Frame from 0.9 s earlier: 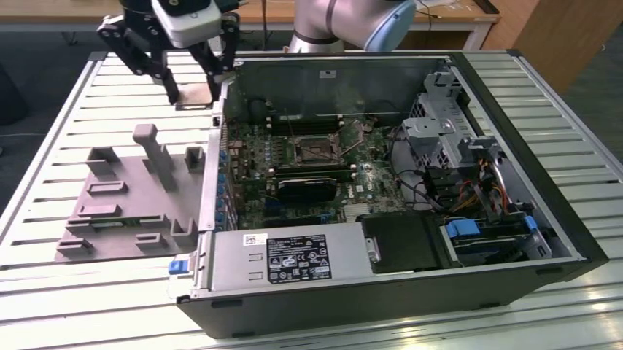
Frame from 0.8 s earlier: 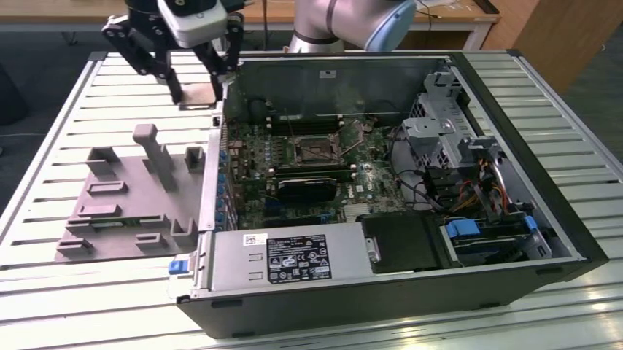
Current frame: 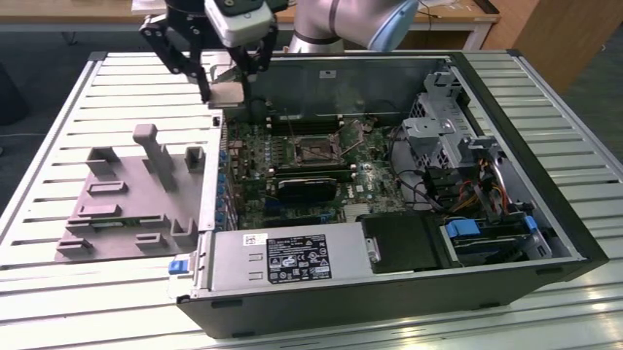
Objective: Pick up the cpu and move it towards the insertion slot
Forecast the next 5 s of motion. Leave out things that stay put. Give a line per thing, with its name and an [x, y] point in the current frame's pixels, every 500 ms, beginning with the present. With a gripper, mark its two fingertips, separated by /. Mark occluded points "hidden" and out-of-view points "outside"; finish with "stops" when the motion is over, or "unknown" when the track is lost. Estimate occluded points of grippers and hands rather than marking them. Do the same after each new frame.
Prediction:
square silver CPU: [226, 93] [244, 93] [261, 93] [279, 93] [296, 92] [312, 91] [328, 91] [336, 91] [338, 92] [337, 89] [337, 86]
gripper: [256, 103]/[221, 104] [274, 103]/[238, 103] [291, 102]/[256, 103] [308, 102]/[273, 102] [325, 102]/[290, 102] [341, 101]/[307, 101] [357, 101]/[324, 101] [365, 101]/[332, 101] [364, 103]/[332, 103] [364, 100]/[332, 100] [364, 97]/[333, 97]

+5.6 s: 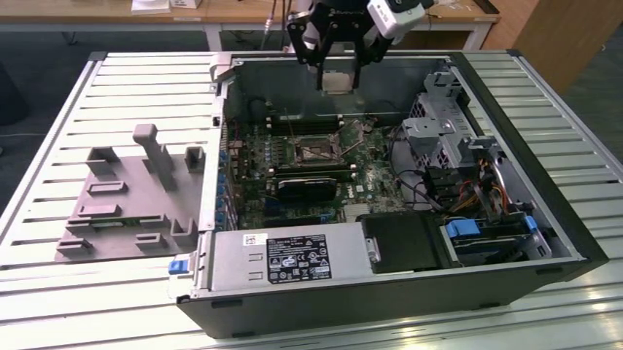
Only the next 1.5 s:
square silver CPU: [337, 83] [335, 76] [333, 73] [332, 71]
gripper: [362, 90]/[331, 91] [359, 83]/[329, 83] [357, 78]/[328, 78] [356, 76]/[327, 77]

